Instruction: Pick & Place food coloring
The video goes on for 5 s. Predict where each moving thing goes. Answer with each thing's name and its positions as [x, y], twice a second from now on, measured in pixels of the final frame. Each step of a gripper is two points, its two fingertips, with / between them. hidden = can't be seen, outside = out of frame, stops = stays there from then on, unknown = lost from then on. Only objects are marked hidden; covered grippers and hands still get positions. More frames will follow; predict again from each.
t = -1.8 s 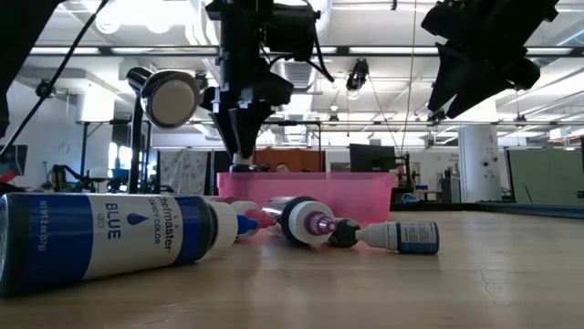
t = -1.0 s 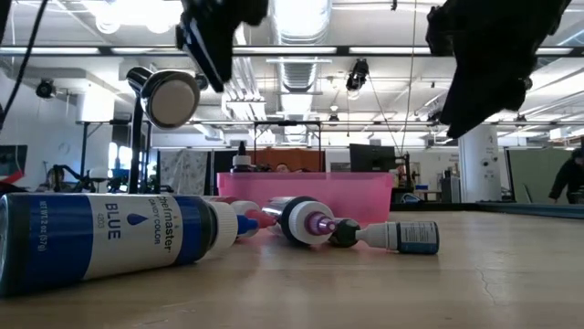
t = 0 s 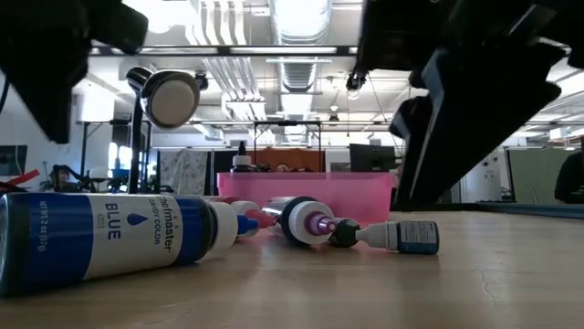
small white-capped blue dropper bottle: [400, 238] [405, 237] [389, 173] [359, 79] hidden hidden hidden hidden hidden hidden hidden
small dark green dropper bottle: [341, 232] [341, 232] [341, 232] [341, 232] [341, 232] [341, 232] [341, 232] [340, 232] [335, 229] [323, 224] [312, 218]
purple food coloring bottle: [297, 220] [297, 220] [297, 220] [297, 220] [294, 220] [286, 221] [277, 221] [271, 221] stops
large blue food coloring bottle: [117, 238] [117, 238] [117, 238] [117, 238] [116, 238] [115, 238] [113, 238] [107, 238] stops
pink food coloring bottle: [232, 218] [232, 218] [232, 218] [232, 218] [228, 218] [220, 218] [211, 218] stops
robot's left gripper: [64, 143]/[64, 144] [33, 157]/[29, 160] [46, 153]/[48, 149] [83, 143]/[92, 135] [99, 138]/[115, 127] [87, 142]/[104, 131] [60, 150]/[66, 141] [49, 159]/[50, 153] [42, 162]/[43, 156] [52, 159]/[54, 152] [59, 157]/[62, 149]
robot's right gripper: [416, 201]/[402, 207] [386, 250]/[386, 246] [390, 183]/[392, 185] [338, 91]/[345, 95] [362, 91]/[362, 100] [359, 166]/[380, 180] [305, 202]/[339, 213] [304, 232]/[338, 235] [344, 240]/[354, 240] [318, 103]/[325, 105] [311, 61]/[332, 70]

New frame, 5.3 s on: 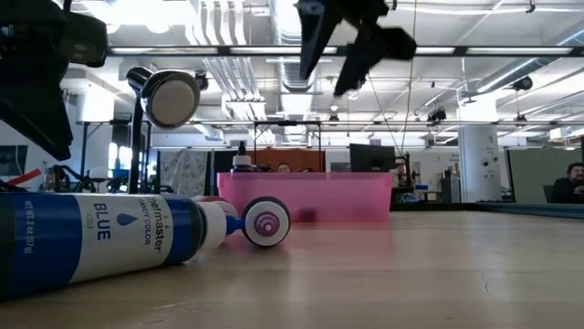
purple food coloring bottle: [266, 221] [266, 221] [269, 221] [276, 220] [295, 204] [346, 161] [449, 117] hidden hidden hidden hidden
robot's left gripper: [64, 155]/[68, 148] [68, 153]/[70, 145] [69, 152]/[71, 143] [69, 152]/[70, 143] [58, 164]/[59, 156] [55, 167]/[56, 158] [67, 160]/[69, 148] [75, 158]/[78, 146] stops
robot's right gripper: [306, 81]/[335, 96] [287, 139]/[328, 154] [237, 189]/[285, 200] [277, 233]/[321, 235] [289, 237]/[317, 236] [392, 131]/[405, 138] [553, 61]/[563, 77] outside outside outside outside

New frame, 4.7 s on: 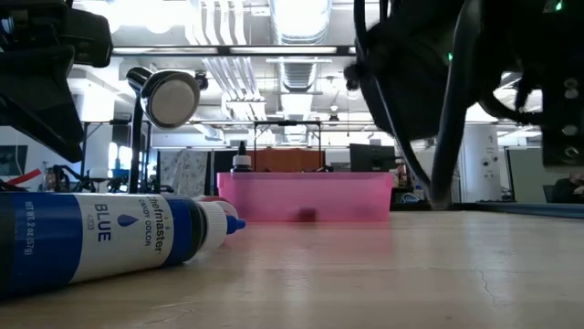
purple food coloring bottle: hidden hidden hidden hidden hidden hidden hidden hidden hidden [343, 150] [345, 171]
robot's right gripper: outside outside outside outside outside outside outside outside [350, 72]/[358, 75] [341, 125]/[347, 126] [339, 150]/[345, 151]

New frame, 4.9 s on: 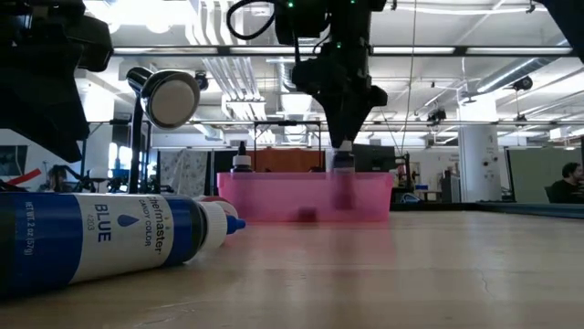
purple food coloring bottle: [343, 170] [351, 177] [358, 182] stops
large blue food coloring bottle: [104, 239] [104, 239] [104, 239] [104, 239] [104, 239] [104, 239] [104, 239] [104, 239] [88, 231] [73, 226] [69, 226]
robot's left gripper: [76, 157]/[85, 143] [74, 158]/[82, 144] [73, 158]/[81, 144] [75, 157]/[82, 144] [77, 156]/[84, 142] [63, 159]/[70, 144] stops
robot's right gripper: [339, 147]/[346, 148] [348, 157]/[355, 157] [351, 153]/[365, 152] [351, 89]/[353, 99] [276, 71]/[250, 83] [194, 178]/[166, 168] [225, 224]/[188, 209] [231, 247]/[203, 235] [198, 198]/[192, 197] [168, 180]/[174, 186] [132, 196]/[162, 206]

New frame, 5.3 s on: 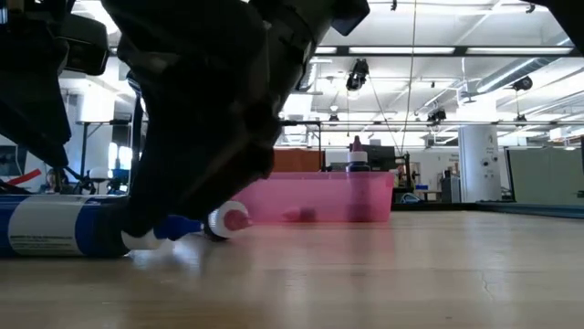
large blue food coloring bottle: [76, 226] [80, 225] [83, 225] [219, 194] [379, 161] [498, 166] hidden hidden hidden hidden hidden
pink food coloring bottle: [212, 218] [215, 218] [221, 218] [225, 217] stops
robot's left gripper: [61, 162]/[66, 146] [61, 162]/[66, 146] [62, 162]/[66, 146] [62, 162]/[66, 146] [67, 160]/[71, 145] [68, 160]/[71, 145] [71, 172]/[73, 161] [68, 175]/[71, 163] [73, 173]/[75, 162] [59, 177]/[60, 166] [58, 178]/[61, 165]
robot's right gripper: [138, 225]/[171, 231] [135, 227]/[168, 229] [151, 242]/[174, 237] [167, 200]/[177, 200] [426, 120]/[423, 129] outside outside outside outside outside outside

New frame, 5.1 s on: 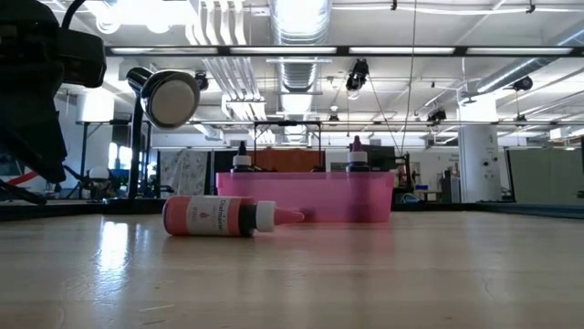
robot's left gripper: [58, 178]/[61, 166] [60, 175]/[63, 162] [67, 173]/[71, 159] [72, 171]/[75, 158] [71, 172]/[75, 159] [71, 172]/[75, 159] [71, 176]/[74, 164] [75, 172]/[80, 157] [103, 139]/[114, 111] [123, 117]/[139, 85] [131, 115]/[145, 84]

